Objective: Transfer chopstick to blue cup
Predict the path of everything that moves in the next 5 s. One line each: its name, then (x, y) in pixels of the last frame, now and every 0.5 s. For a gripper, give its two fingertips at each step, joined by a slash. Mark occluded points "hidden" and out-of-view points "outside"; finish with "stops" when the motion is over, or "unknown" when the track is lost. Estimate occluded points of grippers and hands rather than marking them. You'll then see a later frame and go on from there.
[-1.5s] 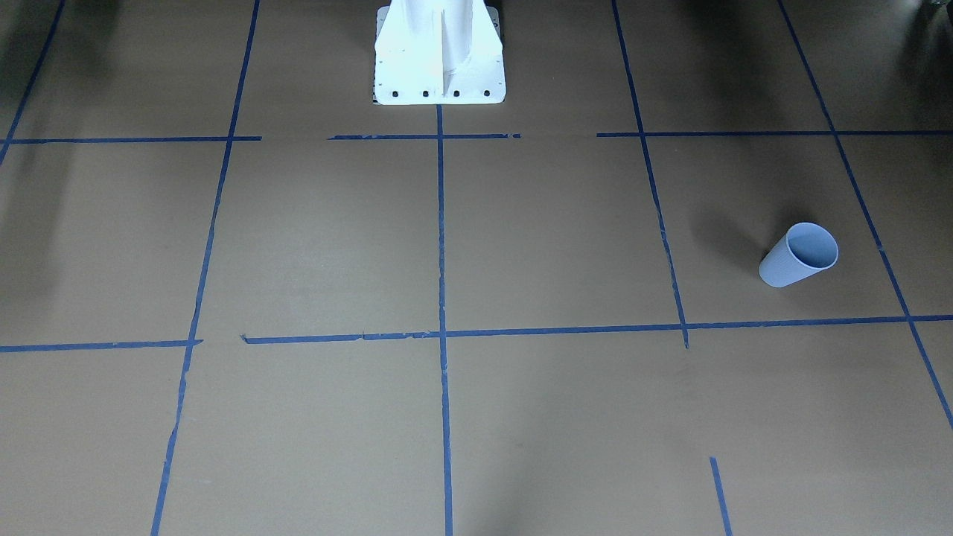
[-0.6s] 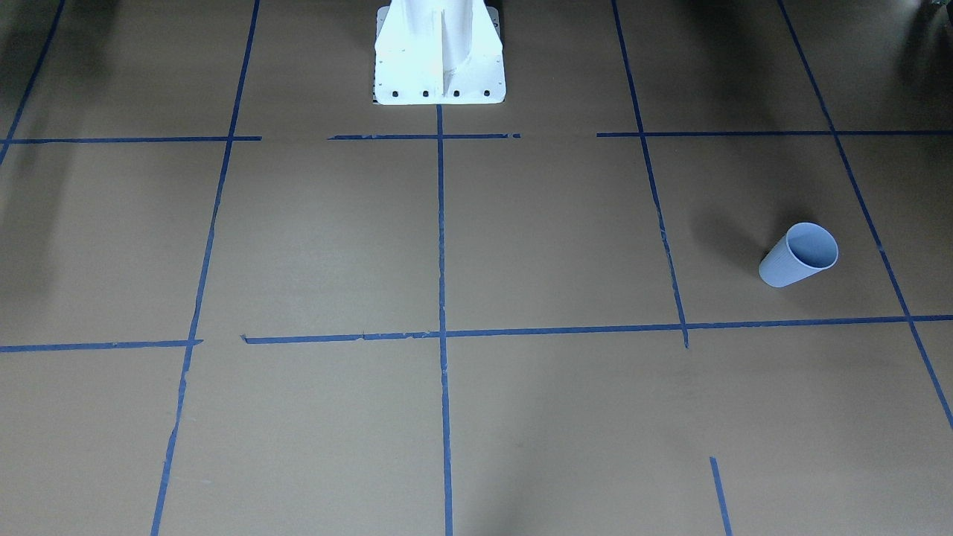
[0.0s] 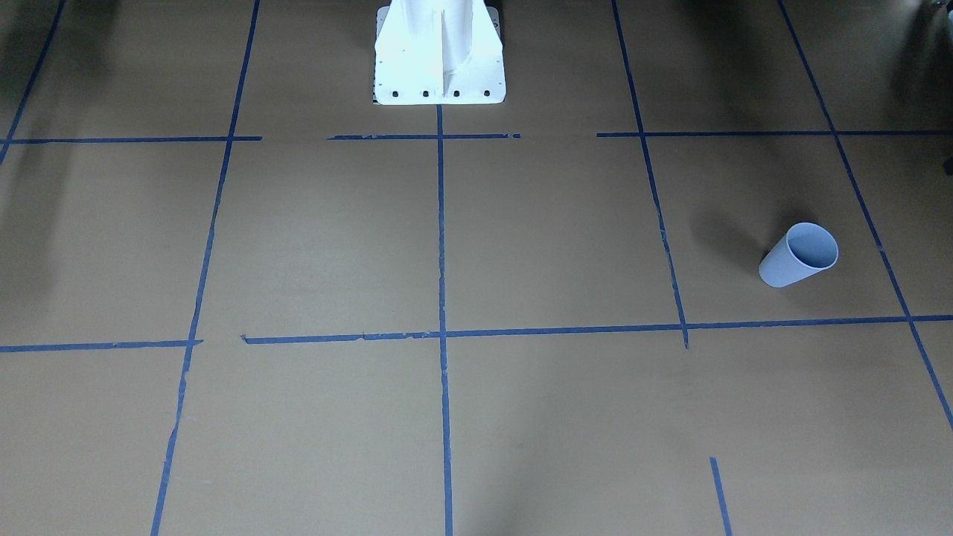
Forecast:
blue cup: (798, 255) (798, 255) (798, 255) (798, 255) (690, 252) (589, 250) (535, 248) (481, 246) (436, 244) stops
robot's left gripper: outside/(949, 170) (917, 211)/(864, 211) (868, 242)/(819, 242) (843, 254)/(806, 254) (770, 258)/(768, 258) (586, 244)/(583, 244) (479, 237)/(477, 237) (459, 236)/(456, 236) (473, 236)/(454, 235) (511, 216)/(458, 212) (525, 214)/(470, 211)

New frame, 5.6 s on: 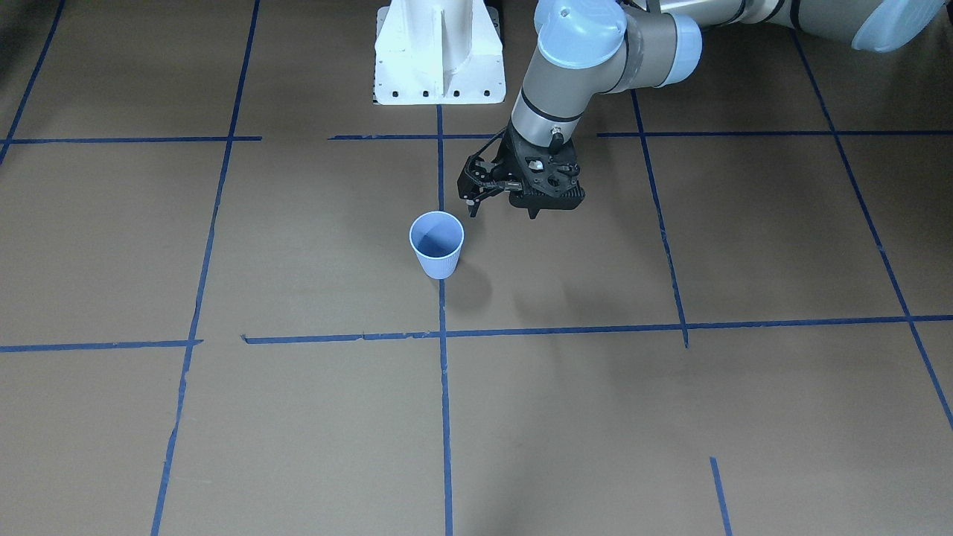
robot's left gripper: (528, 215)/(473, 213) (529, 216)/(474, 214) (533, 217)/(479, 216) (534, 217)/(480, 216) (535, 217)/(481, 216) (537, 214)/(483, 213) (541, 208)/(488, 206) (542, 208)/(488, 206) (542, 208)/(488, 206) (557, 212)/(503, 210) (604, 220)/(548, 218)
robot's right gripper: outside outside outside outside outside outside outside outside outside outside (90, 230)/(85, 233)

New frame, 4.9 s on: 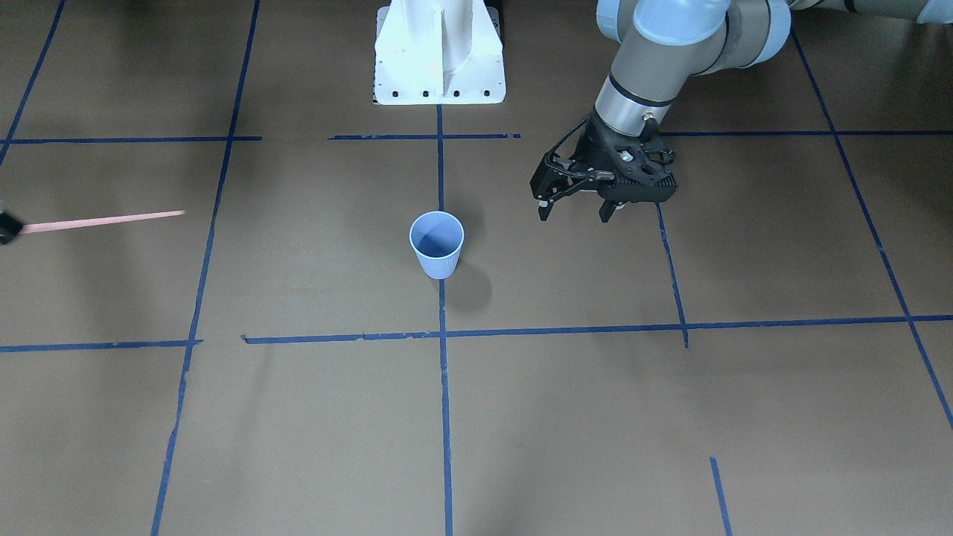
pink chopstick: (94, 222) (204, 222) (313, 223) (403, 227) (416, 246) (421, 255) stops
robot's left gripper: (598, 219)/(542, 217) (613, 221)/(556, 219) (613, 221)/(557, 219) (612, 220)/(556, 219) (612, 220)/(556, 219) (630, 219)/(575, 217) (731, 207)/(674, 200) (894, 192)/(830, 180) outside/(927, 164) outside/(943, 162) outside/(939, 152)
robot's right gripper: (25, 235)/(21, 238) (283, 210)/(278, 214) (382, 207)/(376, 210) (389, 226)/(383, 229) (404, 224)/(388, 231) (384, 202)/(329, 224) (197, 240)/(136, 255) outside outside outside outside

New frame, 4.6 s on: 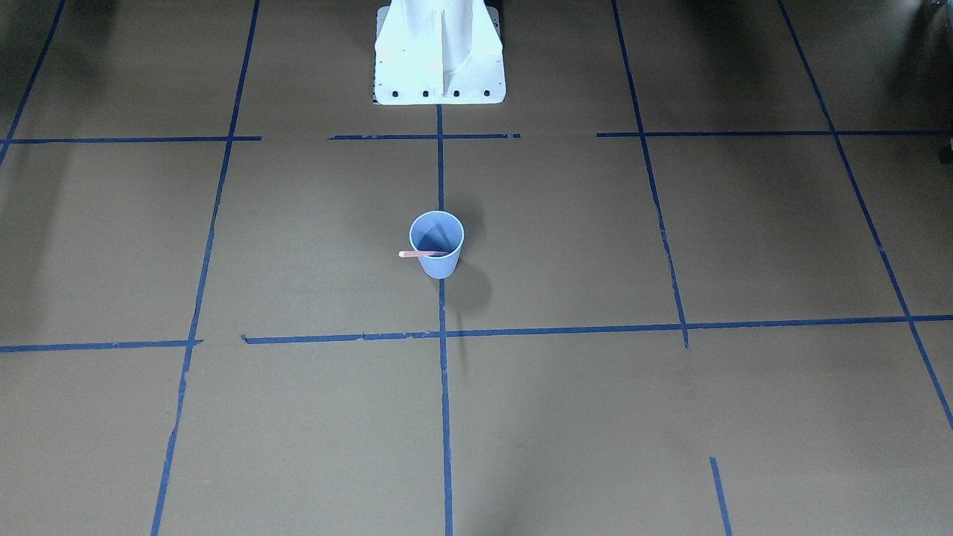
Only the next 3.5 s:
robot's left gripper: outside/(942, 160) outside/(939, 152) outside/(937, 147) outside/(935, 145) outside/(935, 150) outside/(939, 155) outside outside

